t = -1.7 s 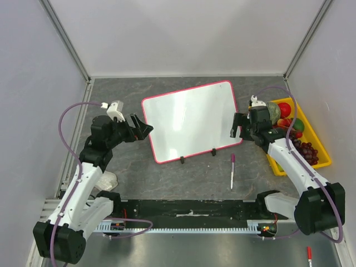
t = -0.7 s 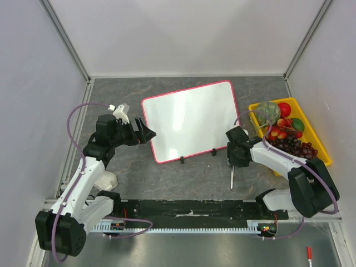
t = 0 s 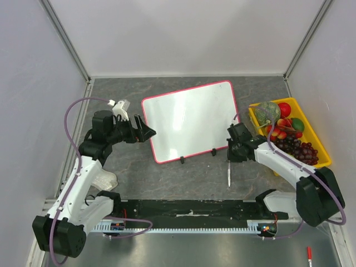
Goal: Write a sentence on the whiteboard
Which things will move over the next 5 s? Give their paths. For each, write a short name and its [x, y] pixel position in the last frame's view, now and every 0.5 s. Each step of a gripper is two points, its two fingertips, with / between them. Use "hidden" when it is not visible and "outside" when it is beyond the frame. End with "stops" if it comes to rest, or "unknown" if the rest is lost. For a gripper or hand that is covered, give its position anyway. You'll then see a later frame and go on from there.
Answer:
white marker with magenta cap: [229, 169] [219, 134] [216, 123] [213, 120] [175, 104] [168, 110] [175, 119] [180, 122] [181, 124] stops
robot's left gripper: [141, 132]/[155, 132] [171, 132]/[181, 135] [203, 138]/[209, 140] [210, 139]/[210, 139] [174, 118]/[174, 118] [163, 130]/[163, 130] [169, 138]/[169, 138] [172, 143]/[172, 143] [173, 145]/[173, 145] [172, 146]/[172, 146] [173, 145]/[172, 149]
robot's right gripper: [229, 160]/[229, 160] [221, 126]/[221, 126] [218, 117]/[218, 117] [214, 115]/[219, 117] [207, 110]/[221, 112] [198, 112]/[208, 110] [183, 124]/[186, 118] [176, 130]/[177, 124] [175, 131]/[175, 127] stops

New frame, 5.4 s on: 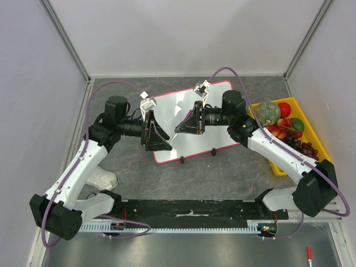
white marker with magenta cap: [181, 126] [182, 127] [203, 124] [220, 123] [221, 123] [223, 121] [225, 121] [226, 121] [227, 121] [228, 123] [229, 126]
pink-framed whiteboard: [192, 122] [192, 122] [192, 122] [192, 122] [192, 122] [193, 121] [193, 120] [193, 121] [192, 126] [192, 134] [193, 141]
robot's left gripper: [170, 138]/[172, 148] [154, 125]/[166, 134] [151, 132]/[165, 138] [166, 149]/[180, 155] [173, 166]/[183, 168] [177, 165]/[185, 166] [182, 160]/[186, 160] [179, 160]/[181, 160] [176, 166]/[178, 166] [179, 177]/[181, 177] [179, 184]/[182, 185]
robot's right gripper: [176, 130]/[176, 129] [179, 126]/[180, 126] [207, 120]/[208, 120] [215, 122]/[216, 122] [216, 122]/[217, 122] [218, 121]/[219, 121] [220, 121]/[221, 121] [221, 121]/[222, 121] [222, 120]/[223, 120] [223, 122]/[224, 122] [224, 125]/[225, 124]

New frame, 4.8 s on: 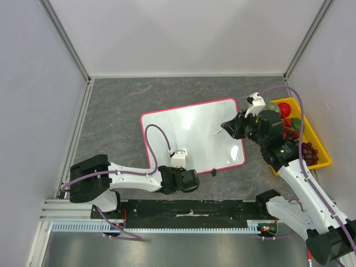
white marker with magenta cap: [229, 126] [229, 127] [229, 127] [226, 128] [223, 129] [217, 129] [210, 126] [203, 122] [200, 123] [199, 124] [198, 126]
robot's left gripper: [179, 182]/[182, 182] [178, 186]/[181, 187] [173, 194]/[189, 197] [170, 199]/[188, 206] [183, 171]/[200, 177] [172, 127]/[185, 130] [182, 126]/[189, 131] [191, 127]/[193, 129] [193, 129]/[193, 129] [191, 132]/[191, 132] [190, 134]/[190, 134]
robot's right gripper: [223, 124]/[224, 124] [224, 125]/[225, 125] [224, 126]/[226, 125] [225, 126]/[226, 125] [224, 126]/[225, 126] [213, 127]/[214, 127] [202, 120]/[202, 120] [199, 118]/[199, 118] [198, 118]/[199, 118] [196, 119]/[202, 116] [195, 125]/[196, 122]

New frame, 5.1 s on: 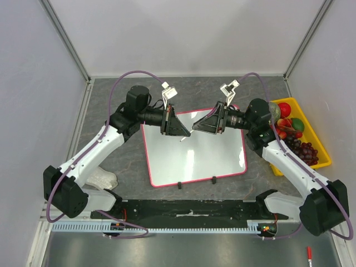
white marker with magenta cap: [197, 126] [197, 127] [197, 128] [197, 130] [197, 130] [198, 130] [204, 130] [210, 132] [215, 135] [219, 139] [221, 141]
robot's left gripper: [190, 134]/[190, 134] [189, 135]/[189, 135] [188, 136]/[188, 136] [188, 137]/[188, 137] [187, 138]/[187, 138] [185, 136]/[188, 141] [165, 125]/[177, 129] [139, 124]/[158, 126] [141, 138]/[159, 138] [144, 144]/[161, 144] [148, 145]/[164, 146]
robot's right gripper: [193, 127]/[194, 125] [192, 131]/[193, 130] [194, 130]/[195, 128] [194, 128]/[195, 127] [194, 129]/[195, 129] [195, 130]/[195, 129] [201, 130]/[202, 130] [206, 132]/[207, 132] [211, 135]/[212, 135] [214, 139]/[215, 138] [217, 142]/[218, 141]

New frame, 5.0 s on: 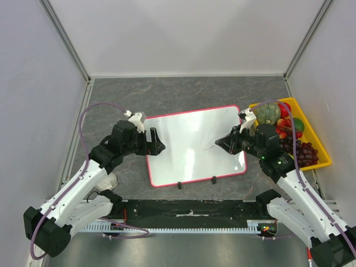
white marker with magenta cap: [221, 141] [221, 139] [221, 139] [220, 139] [220, 139] [219, 139] [219, 138] [217, 138] [207, 140] [202, 137] [199, 135]
robot's left gripper: [148, 145]/[164, 146] [143, 143]/[160, 144] [143, 142]/[160, 144] [140, 142]/[157, 143] [136, 140]/[153, 138] [134, 139]/[147, 134] [140, 136]/[150, 133] [142, 136]/[151, 133] [147, 138]/[154, 136] [155, 142]/[160, 141] [158, 145]/[161, 145]
robot's right gripper: [217, 141]/[218, 141] [216, 139]/[217, 138] [216, 138]/[217, 138] [216, 140]/[217, 139] [215, 139]/[216, 138] [215, 139]/[216, 138] [214, 139]/[215, 138] [213, 138]/[214, 137] [202, 140]/[203, 140] [198, 136]/[199, 136] [194, 136]/[196, 136]

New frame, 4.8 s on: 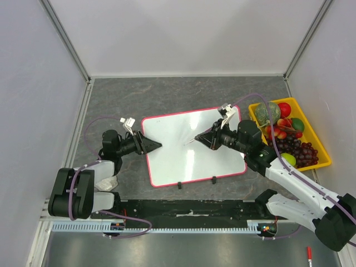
white marker with magenta cap: [201, 136] [196, 134] [190, 127] [186, 122] [183, 118] [184, 120] [187, 123] stops
robot's right gripper: [196, 137]/[197, 136] [192, 134]/[193, 133] [185, 127]/[187, 126] [179, 121]/[180, 120] [176, 118]/[177, 117] [176, 119]/[177, 118] [180, 123]/[181, 122] [182, 121]/[184, 120] stops

